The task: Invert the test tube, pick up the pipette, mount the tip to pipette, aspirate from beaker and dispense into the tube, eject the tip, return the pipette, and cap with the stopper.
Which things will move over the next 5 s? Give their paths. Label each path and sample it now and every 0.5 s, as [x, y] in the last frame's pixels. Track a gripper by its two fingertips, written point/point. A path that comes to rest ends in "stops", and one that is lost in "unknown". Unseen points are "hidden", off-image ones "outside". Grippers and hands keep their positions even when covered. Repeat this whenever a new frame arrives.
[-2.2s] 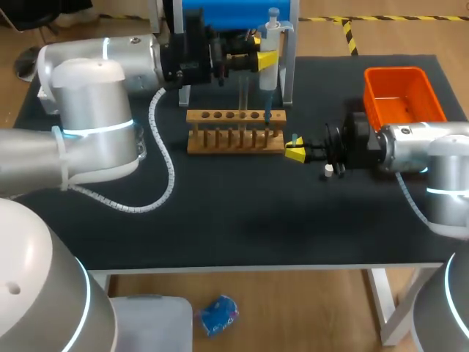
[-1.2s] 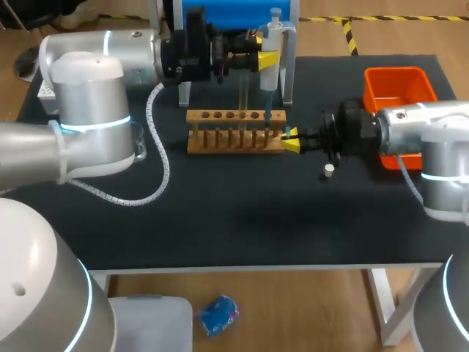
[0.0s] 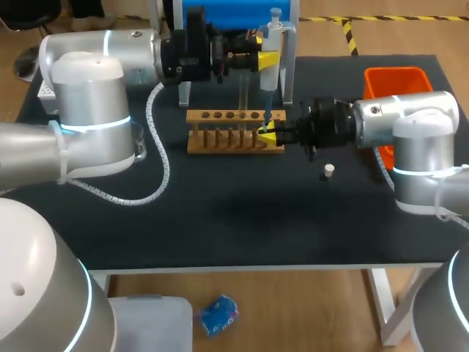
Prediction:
white and blue pipette: [271, 60] [271, 60] [271, 59] [272, 58] [272, 57] [271, 58] [270, 59] [270, 59] [256, 64] [243, 71] [204, 61]
translucent blue pipette tip: [264, 136] [265, 136] [267, 136] [270, 135] [268, 134] [267, 134] [267, 134] [266, 135] [253, 139] [242, 146] [207, 132]
robot's left gripper: [277, 46]/[279, 53] [277, 46]/[279, 53] [278, 46]/[279, 53] [278, 44]/[279, 52] [278, 44]/[279, 51] [278, 42]/[279, 49] [277, 45]/[278, 52] [277, 46]/[278, 53] [261, 48]/[263, 55] [249, 58]/[252, 65] [205, 37]/[210, 44]
robot's right gripper: [255, 137]/[255, 135] [257, 138]/[257, 136] [258, 138]/[257, 135] [259, 137]/[258, 135] [257, 136]/[257, 134] [257, 132]/[257, 130] [258, 136]/[257, 124] [264, 154]/[260, 123] [271, 159]/[266, 127] [278, 160]/[273, 128] [279, 162]/[275, 130]

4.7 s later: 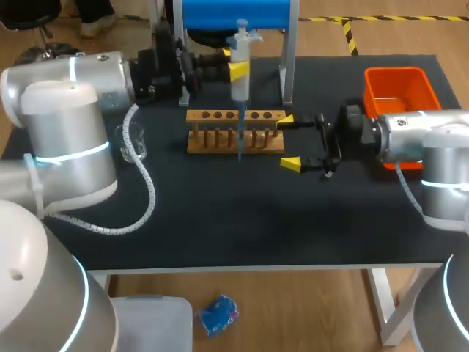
white and blue pipette: [240, 71] [179, 53] [161, 54] [133, 53] [117, 54] [111, 58] [110, 61] [113, 63] [115, 70] [115, 80] [117, 85]
translucent blue pipette tip: [240, 147] [185, 123] [170, 122] [145, 117] [130, 115] [126, 119] [125, 121] [128, 122] [129, 128] [129, 136] [131, 141]
robot's left gripper: [246, 57]/[249, 64] [179, 34]/[184, 41] [159, 39]/[165, 46] [127, 36]/[134, 43] [117, 39]/[124, 46] [107, 42]/[114, 49] [105, 45]/[112, 52] [109, 45]/[116, 53] [113, 57]/[119, 64] [112, 67]/[118, 74] [115, 71]/[121, 77]
robot's right gripper: [278, 160]/[273, 128] [277, 164]/[272, 131] [255, 163]/[252, 130] [254, 167]/[251, 134] [214, 173]/[215, 143] [182, 175]/[187, 146] [158, 176]/[165, 148] stops

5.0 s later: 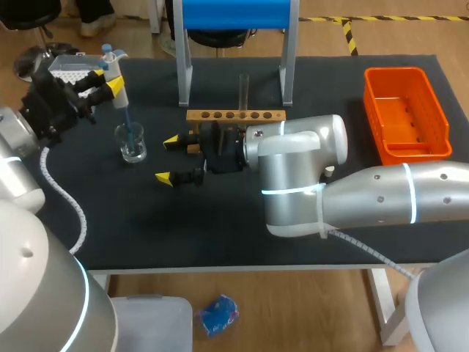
robot's right gripper: [155, 177]/[161, 148] [155, 177]/[161, 148] [155, 177]/[161, 148] [153, 172]/[159, 144] [155, 134]/[161, 104] [145, 86]/[147, 53] [126, 59]/[126, 46] [111, 45]/[111, 45] [98, 48]/[98, 48] stops

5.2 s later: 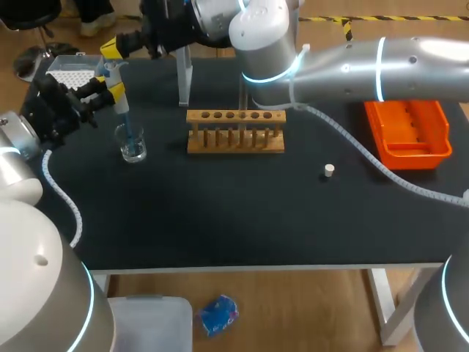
white and blue pipette: [118, 92] [119, 94] [119, 90] [118, 90] [118, 89] [118, 89] [118, 89] [118, 89] [118, 86] [118, 81] [117, 76]
translucent blue pipette tip: [131, 145] [133, 146] [133, 144] [133, 144] [132, 144] [132, 144] [132, 144] [132, 144] [131, 141] [130, 137] [129, 132]
robot's left gripper: [116, 78]/[122, 83] [116, 79]/[122, 84] [116, 77]/[122, 83] [116, 77]/[122, 82] [116, 76]/[122, 82] [116, 76]/[122, 82] [116, 76]/[122, 82] [116, 76]/[122, 82] [116, 76]/[122, 82] [116, 76]/[122, 82] [115, 63]/[121, 70]
robot's right gripper: [100, 54]/[100, 54] [103, 62]/[103, 62] [99, 52]/[99, 52] [110, 40]/[110, 40] [156, 32]/[157, 28] [221, 48]/[224, 21] [280, 71]/[284, 41] [287, 107]/[289, 77] [274, 100]/[278, 71] stops

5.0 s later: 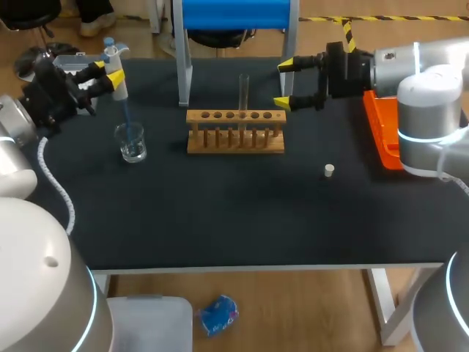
white and blue pipette: [117, 76] [115, 70] [114, 64] [125, 46] [145, 21] [187, 2] [194, 1] [199, 1] [226, 4] [245, 6] [248, 10]
translucent blue pipette tip: [129, 132] [127, 127] [124, 123] [135, 109] [156, 89] [191, 71] [196, 68] [202, 68] [224, 55] [242, 58] [246, 66]
robot's left gripper: [115, 63]/[121, 70] [112, 50]/[119, 57] [111, 48]/[118, 55] [111, 44]/[117, 51] [142, 4]/[148, 11] outside outside outside outside outside outside

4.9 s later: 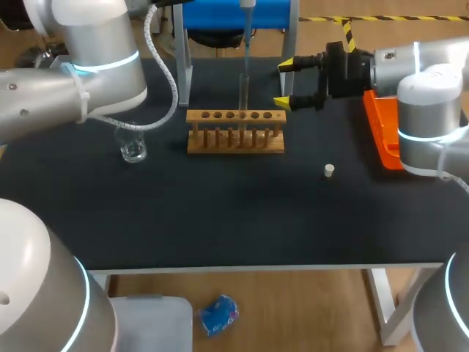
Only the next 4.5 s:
translucent blue pipette tip: [246, 65] [246, 71] [242, 73] [244, 73] [247, 73] [248, 74] [247, 76] [245, 78] [244, 81] [245, 84]
robot's left gripper: outside outside outside outside outside outside outside outside outside outside/[251, 3]

